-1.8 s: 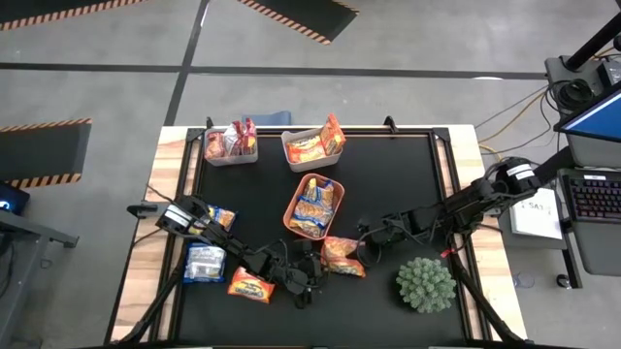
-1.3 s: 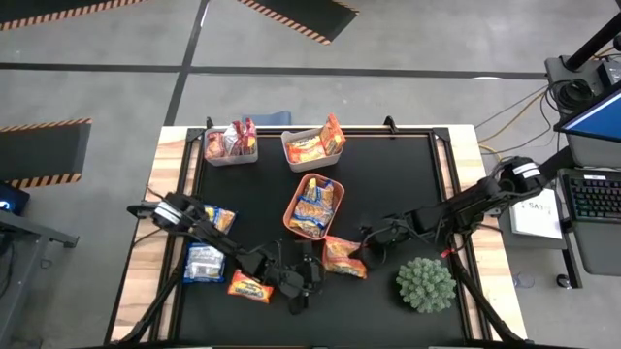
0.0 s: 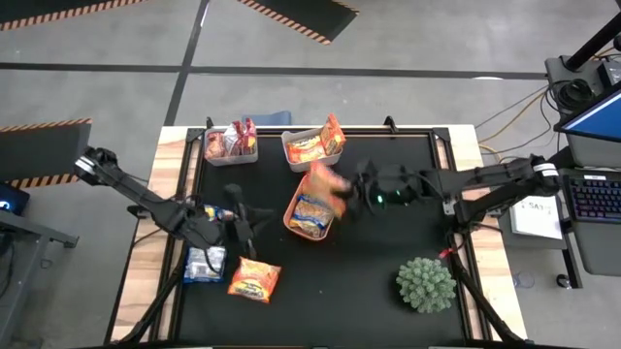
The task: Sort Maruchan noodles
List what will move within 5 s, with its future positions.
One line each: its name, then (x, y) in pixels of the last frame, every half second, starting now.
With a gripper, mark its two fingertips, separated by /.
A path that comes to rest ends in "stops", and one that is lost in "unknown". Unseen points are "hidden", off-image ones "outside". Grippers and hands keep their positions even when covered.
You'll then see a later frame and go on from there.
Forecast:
orange Maruchan noodle packet: (327, 188) (324, 128) (322, 131) stops
left gripper: (275, 211)/(264, 226) (264, 197)/(263, 204) (263, 195)/(263, 202) (263, 193)/(263, 200) (264, 192)/(263, 199) (265, 192)/(263, 199) (269, 199)/(266, 207) (250, 239)/(262, 254) (242, 264)/(263, 278) (243, 270)/(261, 280) (244, 273)/(257, 279)
right gripper: (332, 191)/(333, 195) (317, 142)/(318, 145) (313, 144)/(314, 148) (313, 143)/(315, 150) (313, 142)/(316, 151) (315, 146)/(318, 159) (325, 169)/(328, 195) (337, 176)/(341, 194) (341, 177)/(344, 195) (343, 179)/(347, 197) (344, 180)/(350, 199)

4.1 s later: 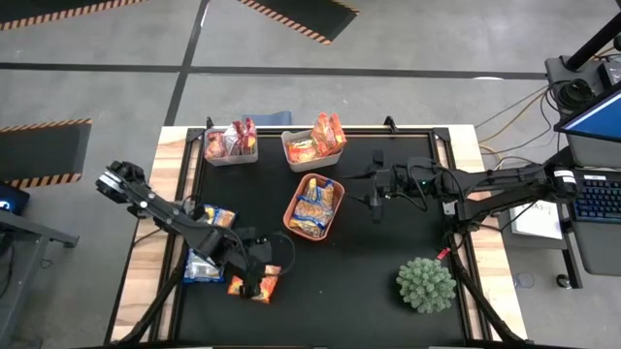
orange Maruchan noodle packet: (254, 280) (255, 281) (256, 281) (262, 273) (266, 265) (266, 257) (263, 252) (267, 249) (275, 246) (277, 249) (281, 254)
left gripper: (242, 269)/(264, 281) (243, 271)/(260, 280) (244, 273)/(256, 279) (251, 269)/(257, 274) (255, 264)/(259, 267) (259, 255)/(262, 259) (262, 249)/(265, 253) (263, 244)/(265, 248) (265, 243)/(266, 247) (266, 251)/(268, 255) (271, 256)/(273, 260)
right gripper: (342, 177)/(344, 195) (343, 179)/(347, 197) (344, 180)/(350, 200) (343, 180)/(348, 199) (333, 181)/(338, 199) (312, 184)/(317, 203) (296, 197)/(304, 216) (294, 211)/(305, 230) (295, 216)/(306, 234) (298, 221)/(309, 241) (302, 234)/(315, 255)

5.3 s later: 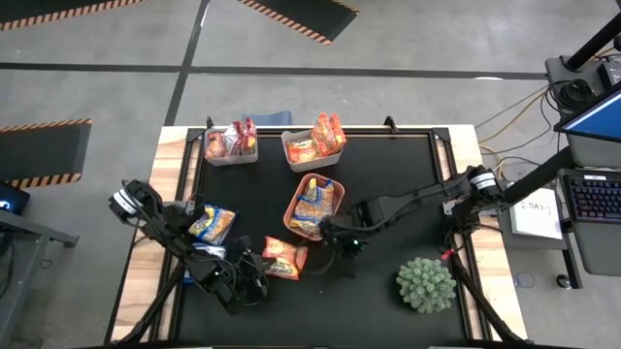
orange Maruchan noodle packet: (284, 258) (291, 268) (298, 278) stops
left gripper: (274, 259)/(276, 263) (282, 272)/(283, 276) (290, 286)/(291, 290) (284, 285)/(285, 289) (284, 285)/(285, 289) (284, 285)/(285, 289) (284, 285)/(285, 288) (283, 284)/(284, 288) (283, 284)/(284, 288) (282, 283)/(285, 289) (277, 280)/(280, 287)
right gripper: (305, 242)/(318, 264) (312, 254)/(323, 275) (320, 266)/(328, 286) (322, 264)/(330, 284) (316, 260)/(323, 282) (314, 260)/(322, 282) (312, 263)/(319, 283) (309, 265)/(316, 283) (307, 271)/(311, 281) (306, 276)/(308, 281) (304, 278)/(306, 281)

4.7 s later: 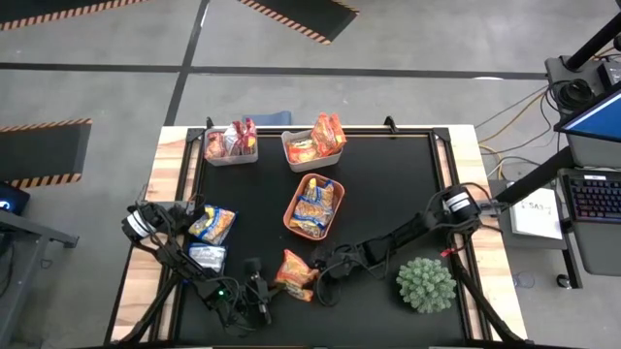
orange Maruchan noodle packet: (296, 275) (294, 275) (294, 257) (299, 177) (313, 127) (313, 130) (312, 133) (308, 137) stops
left gripper: (281, 282)/(285, 290) (274, 278)/(277, 286) (264, 265)/(265, 272) (245, 225)/(245, 231) (244, 223)/(244, 227) (240, 217)/(241, 221) (240, 215)/(241, 219) (240, 215)/(241, 219) (238, 215)/(239, 221) (231, 215)/(229, 228) (224, 215)/(219, 235)
right gripper: (306, 277)/(308, 281) (303, 278)/(304, 282) (301, 263)/(302, 267) (305, 190)/(306, 194) (309, 145)/(311, 148) (308, 148)/(312, 150) (307, 148)/(313, 152) (304, 149)/(314, 154) (305, 150)/(316, 157) (314, 154)/(323, 166) (323, 158)/(330, 176)

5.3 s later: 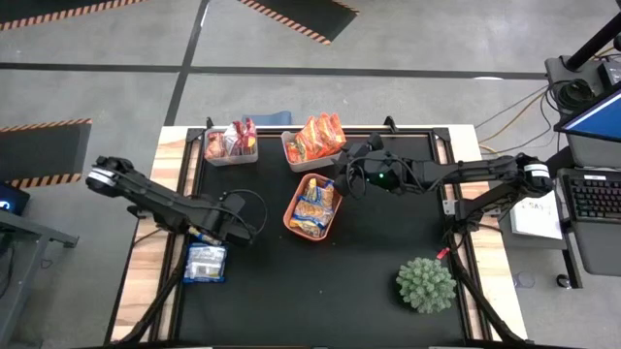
blue and yellow noodle packet: (213, 224) (212, 224) (212, 225) (220, 225) (230, 226) (241, 226) (260, 244) (264, 257) (269, 258) (274, 260) (277, 260)
left gripper: (219, 215)/(213, 239) (219, 219)/(215, 235) (219, 223)/(217, 231) (225, 225)/(224, 230) (231, 226)/(232, 231) (238, 228)/(241, 232) (252, 245)/(255, 249) (258, 259)/(260, 263) (261, 260)/(263, 264) stops
right gripper: (329, 160)/(335, 181) (329, 160)/(335, 181) (329, 160)/(335, 181) (329, 158)/(332, 178) (328, 156)/(328, 174) (328, 154)/(324, 170) (327, 148)/(323, 166) (342, 188)/(346, 214) (337, 211)/(343, 235) (332, 233)/(340, 256) (320, 246)/(330, 268)

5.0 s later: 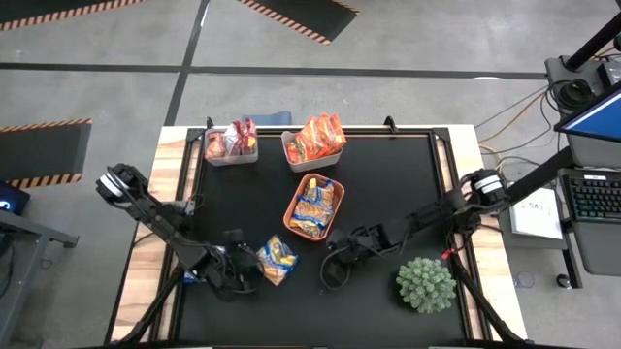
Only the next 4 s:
blue and yellow noodle packet: (277, 260) (294, 262) (297, 261) (299, 261) (303, 264) stops
left gripper: (264, 262)/(265, 266) (282, 274)/(283, 278) (283, 270)/(285, 274) (283, 269)/(285, 273) (287, 272)/(288, 276) (288, 272)/(289, 276) (290, 269)/(291, 273) (290, 267)/(292, 272) (285, 264)/(291, 274)
right gripper: (320, 246)/(330, 268) (317, 248)/(326, 269) (318, 248)/(326, 270) (322, 250)/(329, 272) (328, 252)/(334, 274) (332, 256)/(338, 277) (317, 261)/(321, 278) (307, 270)/(310, 276) (306, 270)/(308, 274)

